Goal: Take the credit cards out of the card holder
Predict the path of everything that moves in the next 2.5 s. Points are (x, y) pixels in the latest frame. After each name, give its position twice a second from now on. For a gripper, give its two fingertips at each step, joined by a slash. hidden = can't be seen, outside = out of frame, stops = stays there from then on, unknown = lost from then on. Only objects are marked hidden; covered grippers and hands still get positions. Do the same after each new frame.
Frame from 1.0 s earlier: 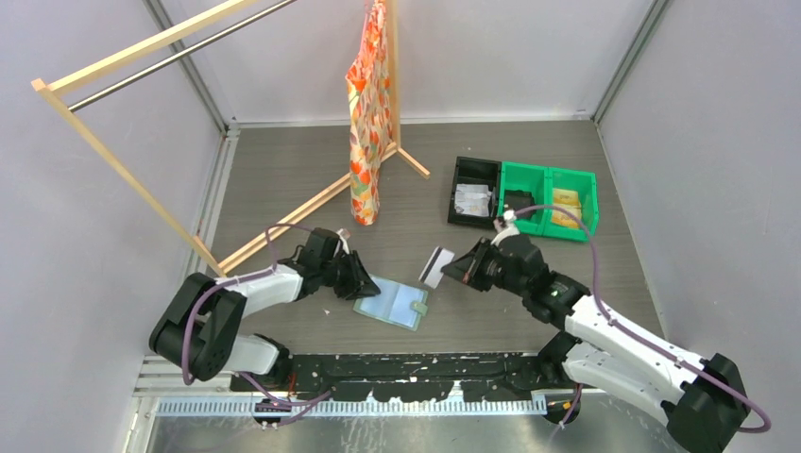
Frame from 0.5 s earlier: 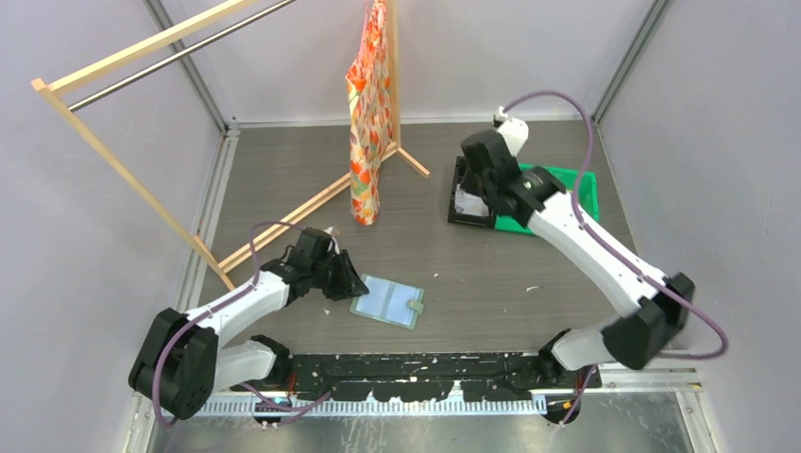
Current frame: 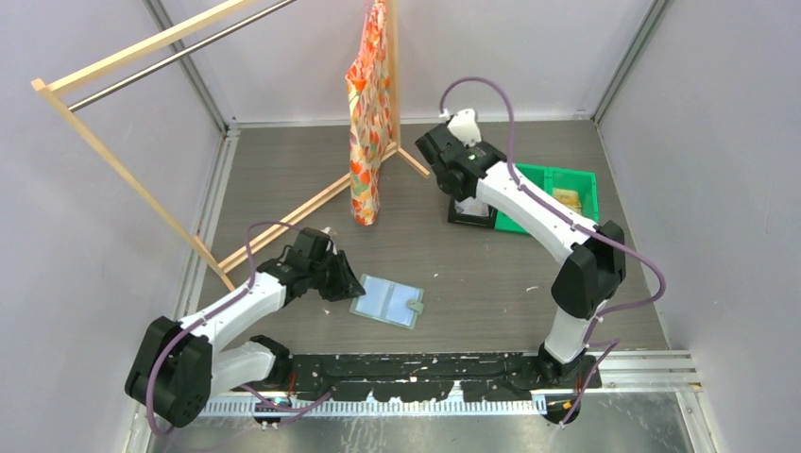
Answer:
robot's left gripper: (358, 294)/(363, 291) (357, 295)/(362, 292) (356, 294)/(362, 292) (355, 295)/(361, 292) (355, 295)/(361, 292) (350, 274)/(357, 271)
robot's right gripper: (486, 173)/(486, 173) (481, 196)/(481, 196) (478, 182)/(478, 181) (477, 190)/(478, 189) (477, 185)/(484, 174) (483, 152)/(525, 135)

